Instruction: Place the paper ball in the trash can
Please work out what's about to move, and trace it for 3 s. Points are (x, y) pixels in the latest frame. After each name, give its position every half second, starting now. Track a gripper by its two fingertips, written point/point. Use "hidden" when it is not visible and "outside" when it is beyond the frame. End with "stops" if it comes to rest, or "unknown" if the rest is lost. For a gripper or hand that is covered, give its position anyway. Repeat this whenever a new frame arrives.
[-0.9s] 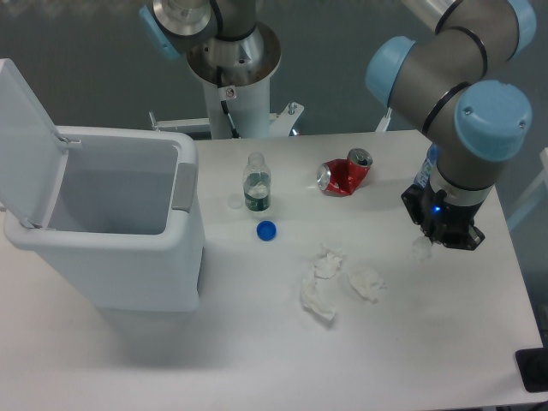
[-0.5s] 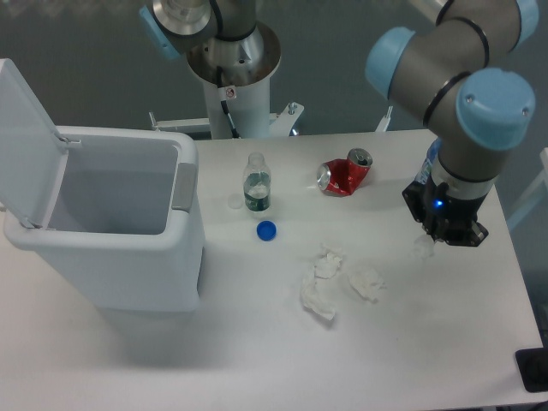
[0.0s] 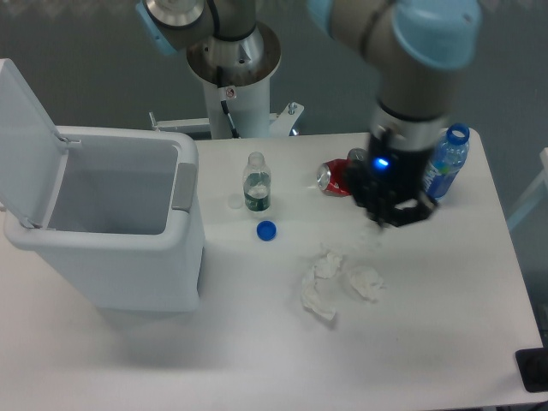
small white paper ball: (371, 235) (268, 218) (158, 207) hidden hidden hidden hidden
gripper: (380, 233)/(380, 233) (277, 219)/(277, 219) (158, 207)/(153, 203) (149, 206)/(106, 169) (230, 203)/(177, 174) (386, 217)/(329, 196) (420, 238)/(370, 214)

